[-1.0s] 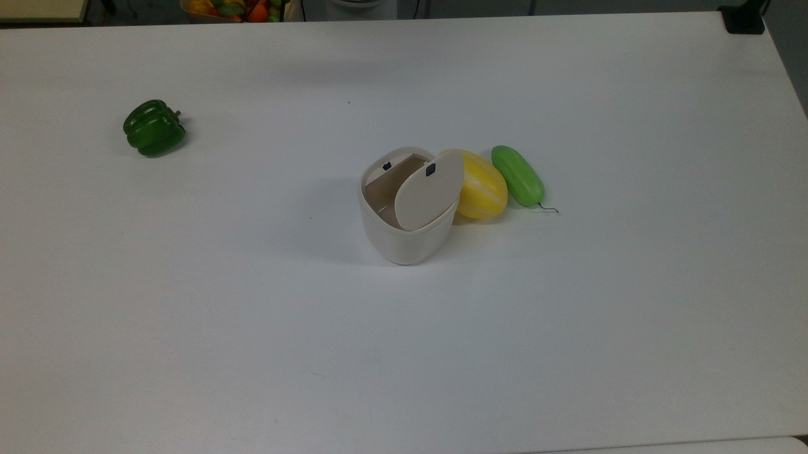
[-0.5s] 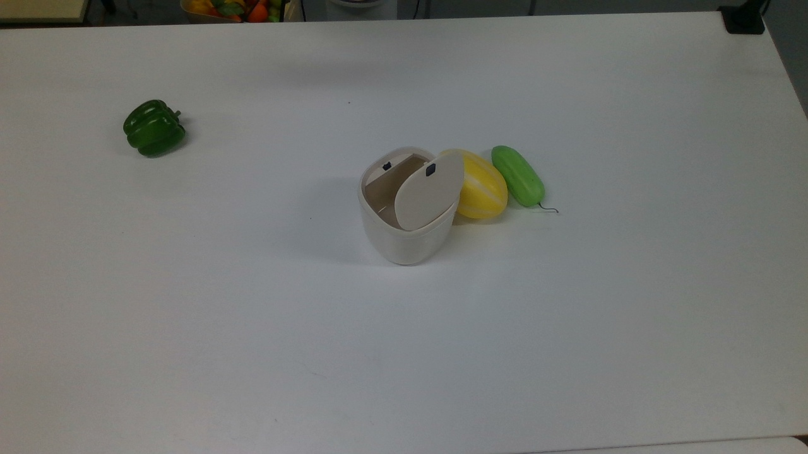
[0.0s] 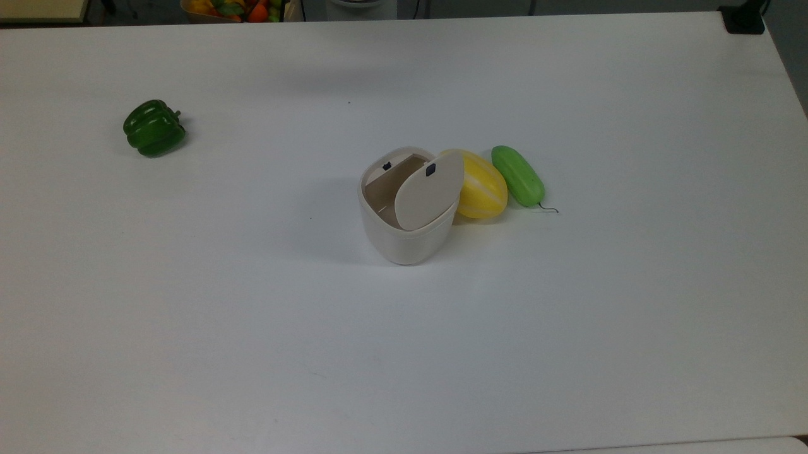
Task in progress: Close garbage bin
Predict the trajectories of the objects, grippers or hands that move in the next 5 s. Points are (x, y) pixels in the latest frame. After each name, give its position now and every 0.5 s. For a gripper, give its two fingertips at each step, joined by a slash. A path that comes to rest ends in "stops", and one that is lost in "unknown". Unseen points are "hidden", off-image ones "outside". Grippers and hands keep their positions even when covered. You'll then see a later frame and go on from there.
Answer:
gripper: outside (235, 6)/(247, 7) (266, 44)/(267, 44) (308, 83)/(309, 83) (337, 122)/(337, 122) (367, 156)/(367, 156) (388, 144)/(389, 144) (455, 176)/(456, 176) (450, 183)/(450, 183) (405, 162)/(405, 162) (395, 171)/(395, 171)

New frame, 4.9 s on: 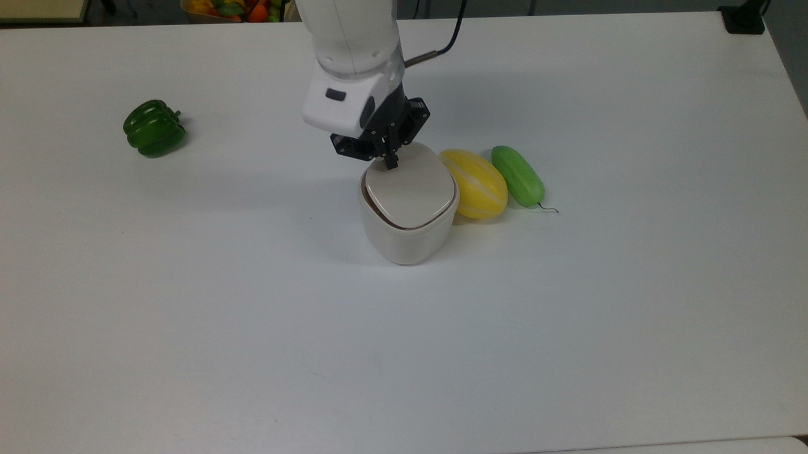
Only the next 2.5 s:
gripper: (392, 169)/(393, 168) (399, 176)/(400, 176) (396, 174)/(397, 174) (330, 112)/(330, 112) (269, 40)/(279, 40) (222, 24)/(283, 34)

